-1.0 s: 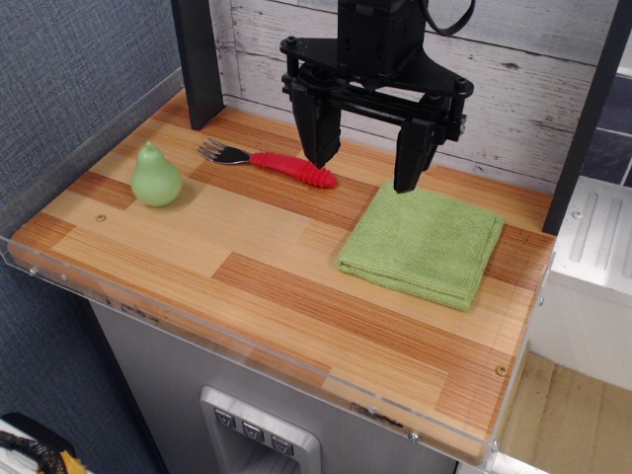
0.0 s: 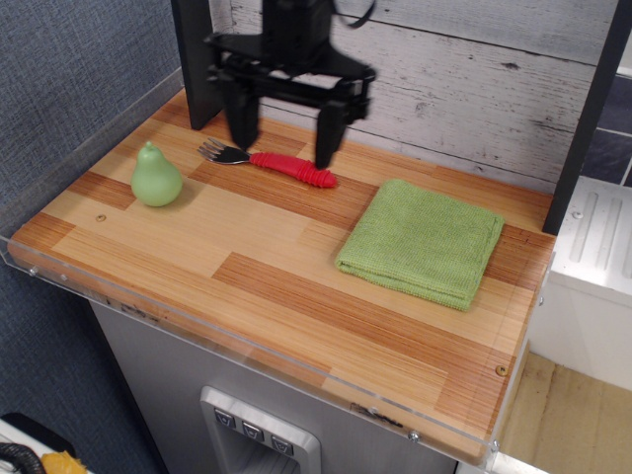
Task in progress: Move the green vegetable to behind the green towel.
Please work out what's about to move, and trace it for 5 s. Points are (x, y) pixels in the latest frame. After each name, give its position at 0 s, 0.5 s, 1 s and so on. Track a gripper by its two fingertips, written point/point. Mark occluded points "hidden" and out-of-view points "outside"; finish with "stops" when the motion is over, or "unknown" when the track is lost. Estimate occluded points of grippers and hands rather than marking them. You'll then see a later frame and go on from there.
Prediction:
green toy pear: (156, 178) (156, 178) (156, 178) (156, 178) (156, 178) (157, 178) (160, 178) (170, 171) (217, 206) (283, 252) (359, 306)
black robot gripper: (244, 150)/(322, 169) (164, 131)/(236, 143) (126, 135)/(194, 144) (118, 142)/(186, 150) (121, 152)/(188, 160) (129, 170)/(181, 176) (138, 171)/(175, 174) (146, 164)/(184, 167) (192, 198)/(231, 203) (254, 240)/(294, 254) (332, 291)/(370, 314)

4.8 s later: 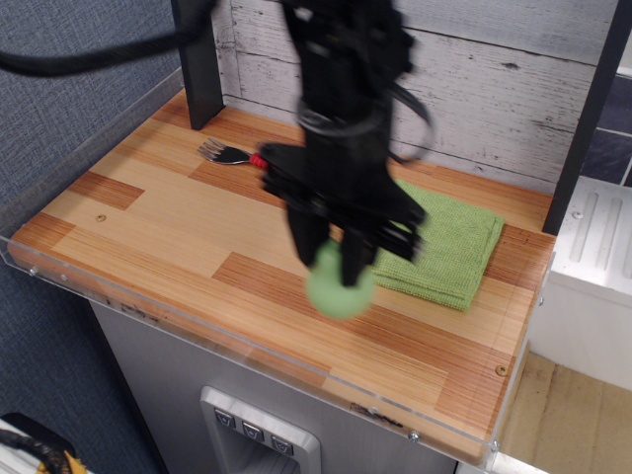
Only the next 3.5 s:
green toy pear: (339, 280) (382, 332) (389, 335) (396, 337) (397, 338) (370, 334) (326, 311) (327, 313)
black robot gripper: (309, 267)/(348, 286) (355, 316)/(395, 343) (355, 316)/(407, 351) (355, 316)/(419, 359) (353, 314)/(422, 358) (347, 300)/(420, 343) (335, 280)/(413, 321) (308, 243)/(389, 276)

